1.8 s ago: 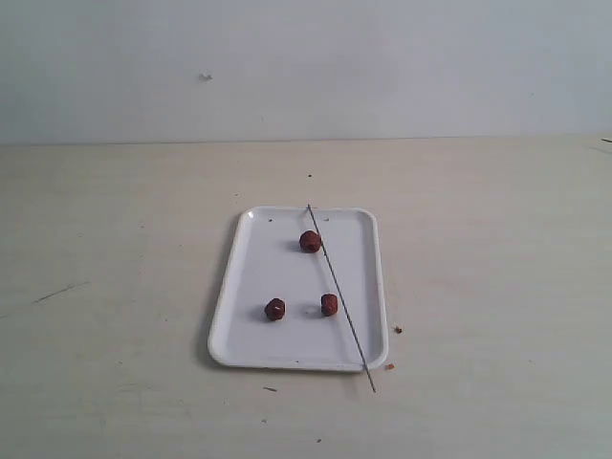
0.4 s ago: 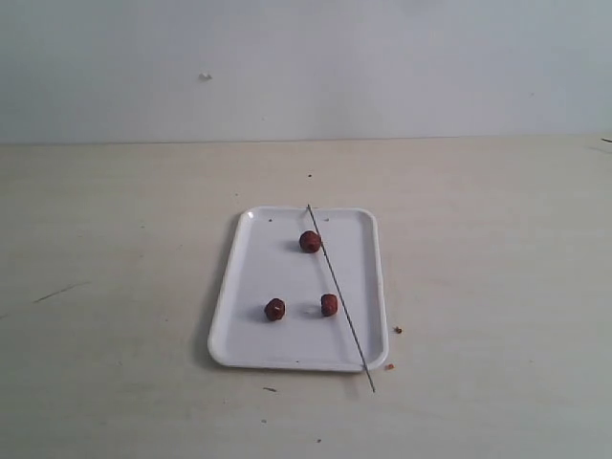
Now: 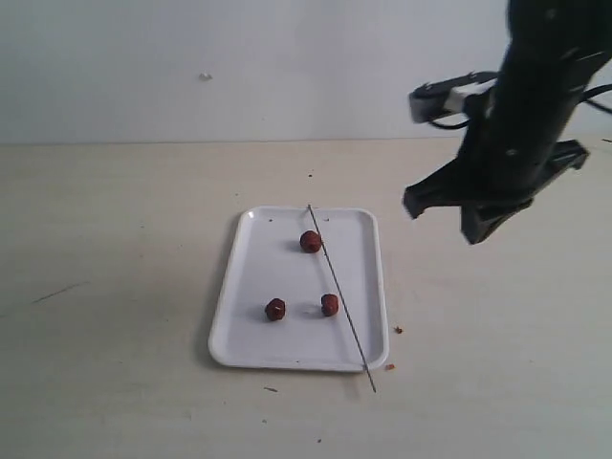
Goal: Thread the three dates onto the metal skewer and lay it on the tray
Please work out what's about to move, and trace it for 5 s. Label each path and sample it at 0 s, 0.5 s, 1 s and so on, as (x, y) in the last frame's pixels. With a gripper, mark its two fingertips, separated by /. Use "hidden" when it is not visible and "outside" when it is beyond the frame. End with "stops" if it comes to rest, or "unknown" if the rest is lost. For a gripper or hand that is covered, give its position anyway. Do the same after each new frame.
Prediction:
thin metal skewer: (341, 298) (341, 298) (341, 298) (341, 298) (340, 299) (337, 299) (344, 283) (382, 226) (421, 203) (428, 288) (420, 360)
dark red date: (310, 241) (310, 241) (310, 241) (310, 241) (306, 242) (298, 244) (292, 245) stops
dark red date: (329, 304) (329, 304) hidden hidden hidden hidden (276, 332) (253, 345) stops
robot's right gripper: (466, 239)/(467, 239) (355, 294)/(387, 282) (322, 334)/(353, 321) (332, 345)/(363, 331) (333, 344)/(359, 333) (337, 344)/(356, 337) (354, 336)/(356, 336) (390, 264)/(392, 263) (472, 239)/(474, 238) (492, 339)/(494, 337) (447, 406)/(449, 405)

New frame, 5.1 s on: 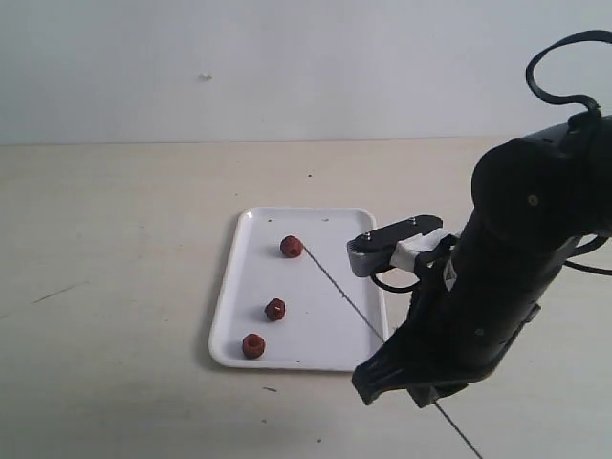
thin metal skewer: (394, 355) (378, 357) (375, 356) (406, 304) (471, 207) (507, 168) (483, 167) (478, 171) stops
robot's left gripper: outside outside outside outside outside (217, 175)/(257, 171) (277, 216)/(316, 207) (273, 243)/(311, 235) (280, 252)/(317, 243) (282, 255)/(313, 248) (274, 260)/(306, 253)
robot's right gripper: (414, 399)/(416, 398) (385, 409)/(387, 408) (384, 408)/(386, 407) (391, 355)/(393, 354) (496, 273)/(498, 273) (526, 176)/(528, 176) (489, 219)/(491, 219) (487, 217)/(489, 217) stops

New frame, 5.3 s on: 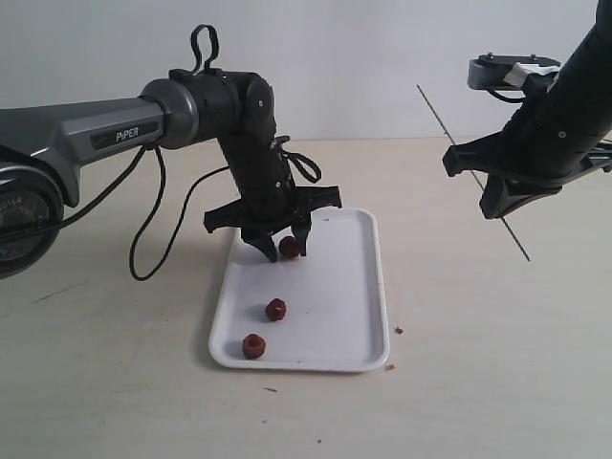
thin metal skewer: (473, 172) (452, 216) (431, 261) (415, 273) (411, 270) (406, 263) (392, 250) (365, 222) (346, 194) (346, 176) (372, 148)
dark red date: (290, 247) (292, 223) (294, 199) (305, 190) (314, 186) (318, 184) (321, 181) (325, 178) (331, 175) (338, 164) (361, 130)
robot's left gripper: (275, 258)/(307, 252) (281, 252)/(299, 249) (285, 204)/(301, 198) (298, 197)/(314, 189) (307, 193)/(322, 184) (313, 191)/(328, 181) (317, 189)/(332, 179) (321, 185)/(336, 176) (320, 186)/(341, 173) (315, 189)/(351, 169) (298, 140)/(341, 125)
robot's right gripper: (484, 215)/(486, 214) (480, 214)/(481, 214) (454, 297)/(456, 297) (439, 311)/(440, 310) (431, 304)/(433, 303) (428, 301)/(430, 300) (419, 297)/(421, 297) (380, 254)/(381, 254) (357, 226)/(359, 226) (355, 209)/(357, 209) (379, 183)/(381, 183)

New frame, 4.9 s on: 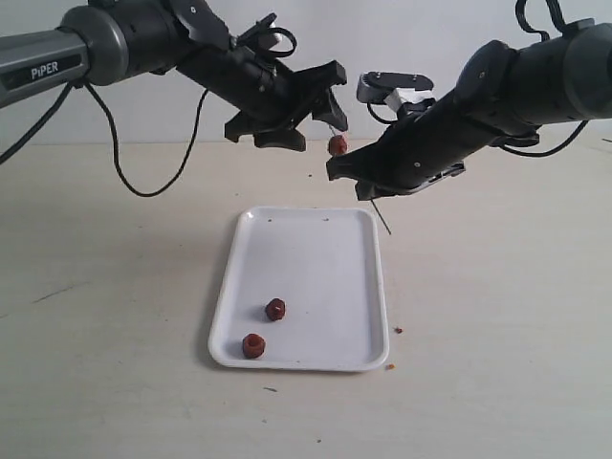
thin metal skewer: (347, 163) (469, 88) (483, 76) (471, 77) (469, 77) (462, 77) (461, 80) (460, 82) (460, 82) (459, 87) (429, 107)
dark red date: (338, 145) (454, 67) (468, 59) (458, 59) (456, 60) (447, 61) (444, 63) (442, 65) (442, 65) (440, 70) (407, 92)
dark red date: (253, 345) (253, 345) (253, 345) (253, 345) (253, 345) (253, 345) (253, 345) (252, 345) (251, 343) (253, 322) (248, 259)
robot's left gripper: (306, 146)/(348, 124) (274, 192)/(316, 190) (299, 231)/(344, 245) (234, 277)/(280, 298) (236, 315)/(287, 330) (235, 334)/(287, 347) (238, 339)/(289, 350) (238, 344)/(282, 355) (248, 347)/(271, 353) (252, 323)/(276, 330) (249, 275)/(270, 275)
robot's right gripper: (359, 194)/(361, 194) (508, 111)/(510, 111) (493, 117)/(495, 117) (482, 117)/(484, 117) (480, 117)/(482, 117) (472, 117)/(474, 117) (472, 119)/(474, 119) (470, 120)/(471, 120) (469, 120)/(471, 120) (469, 120)/(471, 120) (456, 144)/(458, 144)

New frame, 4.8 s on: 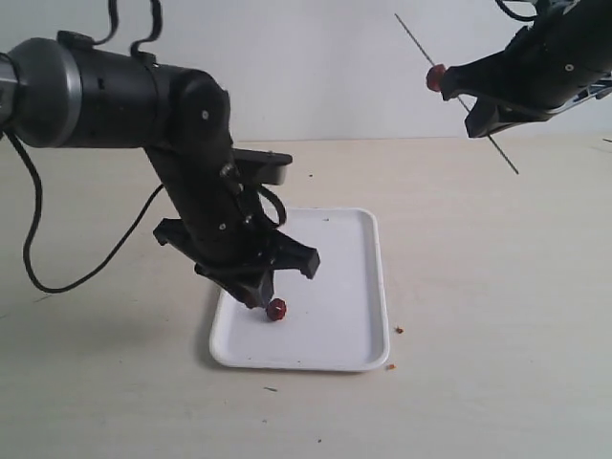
thin metal skewer: (457, 94) (387, 135) (315, 205) (302, 205) (295, 199) (294, 198) (294, 202) (292, 205) (291, 207) (293, 205) (296, 202)
dark red date: (437, 77) (364, 123) (298, 205) (289, 206) (284, 199) (281, 198) (280, 202) (279, 206) (280, 208) (283, 207) (285, 204)
dark red date: (254, 296) (225, 210) (146, 145) (141, 142) (149, 146) (157, 149) (156, 150) (150, 151) (146, 150) (146, 151) (157, 156)
robot's left gripper: (250, 297)/(273, 302) (218, 192)/(232, 178) (146, 149)/(155, 132) (146, 150)/(155, 133) (146, 154)/(155, 136) (162, 157)/(171, 140) (161, 159)/(171, 142) (154, 160)/(164, 143) stops
robot's right gripper: (468, 133)/(470, 133) (412, 182)/(413, 181) (377, 248)/(377, 247) (363, 241)/(363, 240) (354, 233)/(355, 232) (353, 235)/(353, 234) (352, 239)/(352, 238) (353, 242)/(353, 241) (353, 244)/(353, 243) (356, 239)/(356, 238) (355, 237)/(355, 236)

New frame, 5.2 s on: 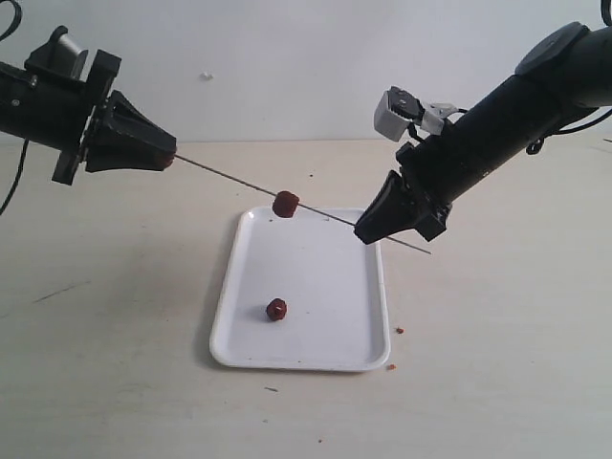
thin metal skewer: (296, 202) (289, 197) (294, 203) (299, 210) (300, 212) (294, 212) (288, 208) (286, 195) (285, 178) (277, 161) (267, 142)
dark red date: (285, 204) (276, 196) (282, 203) (287, 210) (288, 213) (281, 213) (276, 209) (275, 196) (276, 178) (267, 161) (255, 142)
dark red date: (164, 159) (187, 168) (166, 171) (145, 174) (149, 178) (151, 173) (153, 160) (155, 139) (162, 120) (171, 111) (166, 99)
robot's left gripper: (169, 166)/(180, 150) (188, 176)/(199, 160) (164, 159)/(173, 143) (140, 176)/(151, 162) (149, 184)/(160, 170) (155, 182)/(166, 167) (159, 175)/(169, 160) (163, 147)/(173, 131) (174, 129)/(184, 113) (182, 124)/(193, 108) (178, 103)/(188, 86)
robot's right gripper: (355, 239)/(355, 238) (346, 233)/(347, 232) (359, 239)/(360, 238) (363, 244)/(363, 243) (361, 243)/(361, 242) (356, 245)/(356, 244) (346, 237)/(346, 236) (347, 234)/(348, 233) (340, 217)/(341, 216) (333, 202)/(334, 201) (315, 174)/(316, 174)

